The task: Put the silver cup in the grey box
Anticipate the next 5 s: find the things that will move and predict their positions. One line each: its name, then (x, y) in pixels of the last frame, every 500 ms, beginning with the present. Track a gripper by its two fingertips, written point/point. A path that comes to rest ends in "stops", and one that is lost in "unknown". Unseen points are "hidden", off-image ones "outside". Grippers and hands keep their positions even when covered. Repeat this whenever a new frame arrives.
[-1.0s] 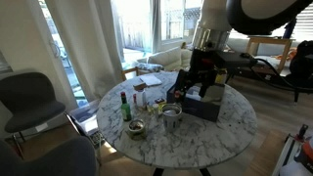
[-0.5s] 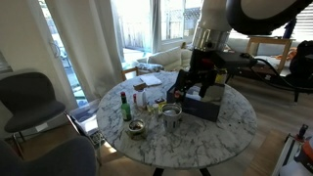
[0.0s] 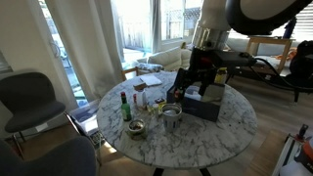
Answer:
silver cup: (172, 117) (172, 117) (172, 117) (172, 117) (171, 116) (169, 111) (166, 105) (174, 91) (202, 61) (229, 61) (222, 79)
gripper: (199, 95)/(181, 98) (195, 85)/(177, 85) (191, 89)/(173, 90) (190, 98)/(173, 98) (184, 106)/(170, 106) (180, 110)/(173, 110) (180, 111)/(179, 111) (178, 85)/(177, 85) (207, 54)/(206, 53) (241, 60)/(241, 59) (232, 78)/(231, 77)

